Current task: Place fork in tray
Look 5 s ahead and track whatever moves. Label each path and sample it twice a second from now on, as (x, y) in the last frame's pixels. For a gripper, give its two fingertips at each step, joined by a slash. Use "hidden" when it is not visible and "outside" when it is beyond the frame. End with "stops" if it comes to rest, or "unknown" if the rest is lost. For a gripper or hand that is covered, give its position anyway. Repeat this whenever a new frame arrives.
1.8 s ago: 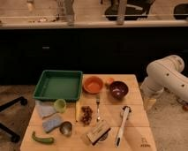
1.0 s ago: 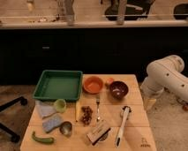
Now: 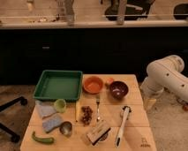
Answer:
robot's right gripper: (146, 109)/(140, 87) (146, 109)/(140, 87) (146, 109)/(140, 87) (146, 109)/(140, 87) (140, 111)/(131, 90) (133, 110)/(120, 92) (129, 109)/(114, 93) (128, 109)/(113, 94) (125, 109)/(108, 96) (116, 109)/(96, 102) (110, 106)/(90, 102)

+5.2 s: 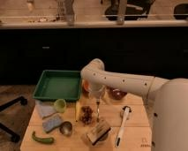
robot's right gripper: (108, 104)/(89, 100) (106, 102)/(87, 100) (106, 102)/(87, 101) (105, 104)/(86, 102) (106, 104)/(87, 103) (106, 104)/(88, 103) (107, 105)/(89, 103) (107, 107)/(89, 105) (106, 108)/(88, 106) stops

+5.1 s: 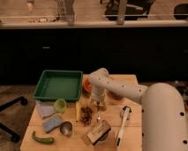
silver fork: (98, 108) (98, 108) (99, 108) (99, 107) (99, 107) (97, 106) (95, 104) (92, 100) (89, 97) (83, 92) (80, 89)
robot's right gripper: (105, 108)/(87, 107) (103, 108)/(89, 108) (99, 107)/(96, 107) (99, 107)/(98, 107) (99, 106)/(97, 106) (96, 106)/(95, 105) (95, 104)/(94, 104) (92, 100)/(91, 100) (88, 97)/(87, 97) (83, 92)/(82, 92) (80, 90)/(79, 90)

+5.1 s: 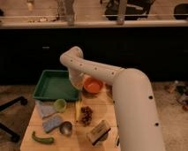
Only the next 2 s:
silver fork: (80, 88) (75, 86) (74, 85) stops
robot's right gripper: (79, 89)/(78, 89) (76, 87)/(75, 87) (74, 85)/(73, 85) stops

